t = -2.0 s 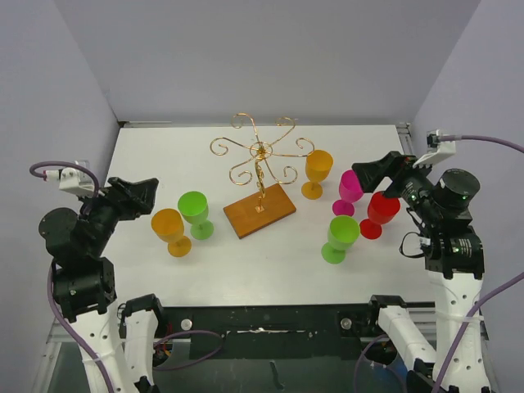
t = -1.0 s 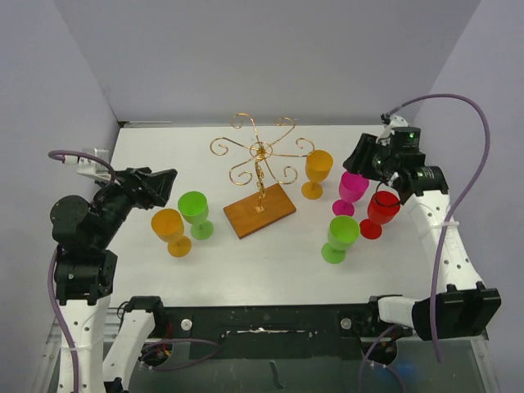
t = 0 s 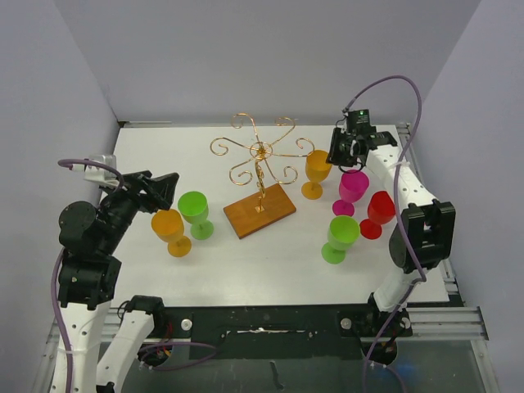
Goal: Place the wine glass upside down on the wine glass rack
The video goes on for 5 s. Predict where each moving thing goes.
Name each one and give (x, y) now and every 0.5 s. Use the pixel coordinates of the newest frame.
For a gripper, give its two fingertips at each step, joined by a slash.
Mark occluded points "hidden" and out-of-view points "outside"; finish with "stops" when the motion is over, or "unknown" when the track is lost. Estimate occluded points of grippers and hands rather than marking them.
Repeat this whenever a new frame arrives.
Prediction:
orange wine glass: (316, 173) (315, 167) (330, 114) (319, 96) (273, 91) (227, 99) (212, 103) (198, 108) (194, 110) (189, 112) (177, 124)
robot's left gripper: (153, 169)/(175, 171) (152, 168)/(175, 170) (157, 157)/(177, 163) (185, 143)/(193, 147) (193, 123)/(192, 120) (189, 102)/(185, 96) (185, 102)/(178, 92) (181, 98)/(177, 92) (175, 95)/(173, 93) (169, 94)/(169, 94) (160, 99)/(160, 99)
robot's right gripper: (329, 161)/(334, 162) (333, 158)/(333, 158) (355, 114)/(355, 114) (351, 103)/(351, 103) (317, 89)/(317, 89) (256, 108)/(256, 108) (248, 109)/(248, 109) (232, 112)/(232, 112) (226, 115)/(226, 115) (225, 123)/(229, 120) (242, 142)/(258, 135)

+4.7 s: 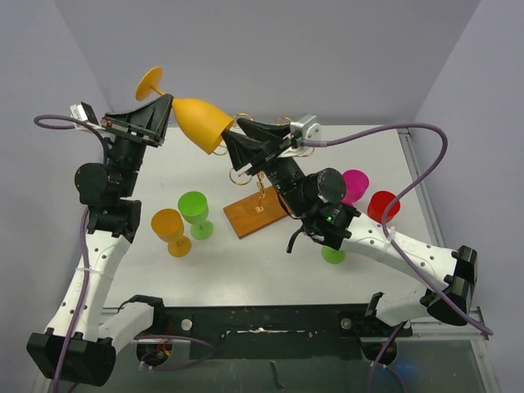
orange wine glass: (187, 113) (172, 129) (176, 158) (200, 179) (217, 180) (222, 179) (226, 179) (229, 176) (228, 171) (224, 166) (222, 168)
robot's left gripper: (168, 94)/(168, 94) (160, 104)/(160, 104) (164, 140)/(164, 140) (197, 164)/(197, 164) (221, 165)/(221, 165) (225, 167)/(225, 167) (228, 165)/(228, 165) (230, 162)/(230, 162) (229, 155)/(229, 155) (222, 149)/(222, 149) (218, 155)/(218, 155)
robot's right gripper: (225, 128)/(237, 120) (253, 143)/(269, 135) (269, 142)/(285, 135) (266, 145)/(282, 139) (270, 147)/(285, 141) (274, 146)/(288, 141) (276, 145)/(291, 139) stops

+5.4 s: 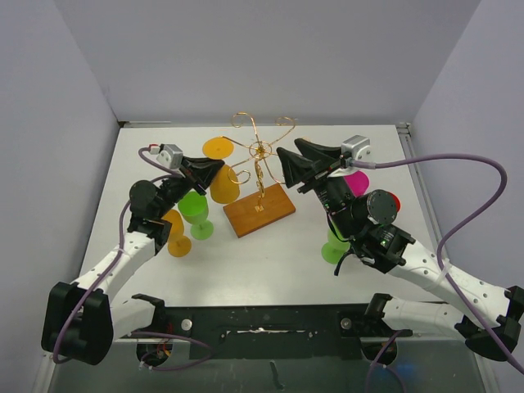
green wine glass: (340, 238) (340, 238) (340, 238) (340, 238) (339, 238) (337, 235) (340, 212) (361, 160) (360, 106) (334, 87) (316, 91)
robot's left gripper: (222, 160)/(222, 160) (213, 159)/(223, 166) (190, 169)/(206, 174) (184, 173)/(202, 181) (182, 167)/(200, 174) (188, 163)/(205, 172) (194, 157)/(210, 169) (203, 132)/(213, 143) (232, 109)/(234, 112) (274, 102)/(274, 100) (289, 95)/(290, 89)
robot's right gripper: (281, 146)/(294, 140) (285, 149)/(298, 144) (300, 164)/(316, 163) (336, 203)/(352, 209) (327, 220)/(339, 223) (330, 220)/(330, 220) (338, 200)/(338, 200) (362, 158)/(362, 158) (371, 108)/(371, 108) (346, 99)/(346, 99) (334, 104)/(334, 104)

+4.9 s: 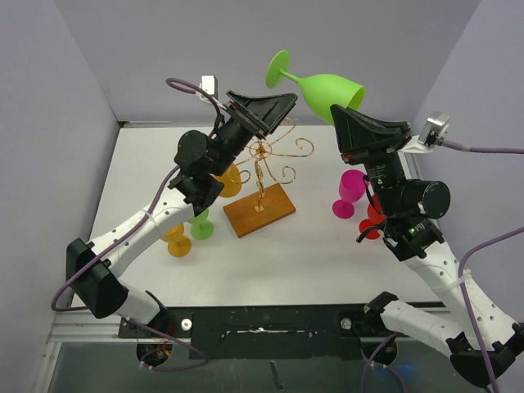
green wine glass: (318, 90) (306, 95) (294, 103) (295, 104) (298, 104) (301, 111) (304, 121) (307, 132) (313, 134) (328, 120) (332, 117)
robot's left gripper: (291, 99)/(292, 93) (281, 87)/(282, 82) (277, 85)/(278, 83) (270, 78)/(270, 78) (277, 78)/(277, 78) (298, 87)/(298, 87) (307, 103)/(307, 103) (312, 117)/(312, 117) (314, 122)/(314, 123) (289, 109)/(304, 132) (192, 121)/(216, 131)
robot's right gripper: (336, 103)/(336, 103) (323, 112)/(323, 111) (309, 125)/(309, 125) (307, 137)/(313, 132) (330, 148)/(346, 140) (348, 115)/(362, 116) (307, 110)/(317, 113) (316, 108)/(320, 111) (316, 111)/(316, 111) (332, 102)/(332, 102) (351, 93)/(351, 93)

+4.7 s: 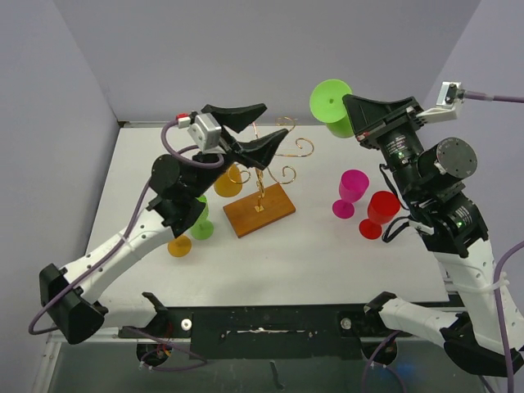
green wine glass: (337, 113) (330, 119) (322, 125) (304, 138) (298, 151) (299, 161) (310, 163) (315, 159) (306, 159) (298, 160) (295, 161)
robot's left gripper: (265, 106)/(283, 126) (166, 134)/(192, 139) (148, 159)/(173, 159) (137, 162)/(162, 161) (136, 163)/(159, 161) (135, 164)/(159, 160) (134, 164)/(158, 160) (134, 164)/(157, 160) (134, 164)/(157, 161) (137, 165)/(161, 161) (147, 162)/(176, 158)
robot's right gripper: (346, 96)/(346, 96) (346, 94)/(346, 94) (321, 105)/(321, 105) (304, 117)/(304, 117) (296, 127)/(296, 127) (295, 139)/(295, 139) (310, 138)/(310, 138) (315, 138)/(315, 138) (311, 132)/(312, 132) (307, 131)/(317, 138) (331, 138)/(348, 147)

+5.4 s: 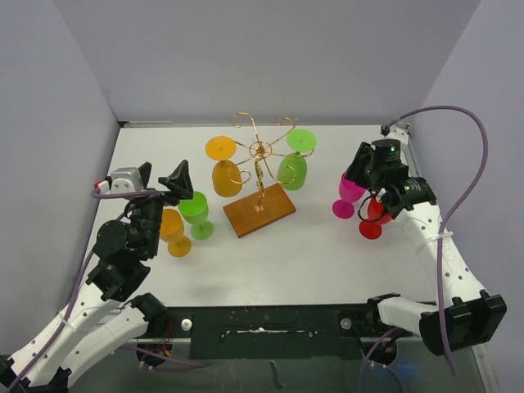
pink wine glass: (350, 192) (350, 192) (351, 191) (361, 165) (365, 125) (316, 111) (262, 121) (251, 123) (244, 126) (246, 119) (247, 115)
robot's left gripper: (151, 161)/(184, 159) (152, 162)/(186, 164) (156, 162)/(189, 165) (178, 153)/(210, 164) (227, 137)/(248, 148) (250, 144)/(262, 143) (240, 132)/(245, 123) (225, 113)/(226, 105) (226, 114)/(225, 107) (221, 115)/(219, 107) (219, 115)/(215, 107)
robot's right gripper: (350, 170)/(361, 175) (339, 185)/(345, 186) (342, 183)/(343, 183) (358, 158)/(358, 158) (368, 126)/(369, 126) (328, 118)/(329, 118) (275, 133)/(276, 133) (260, 143)/(260, 142) (259, 146)/(259, 146) (257, 136)/(257, 136) (254, 135)/(255, 135)

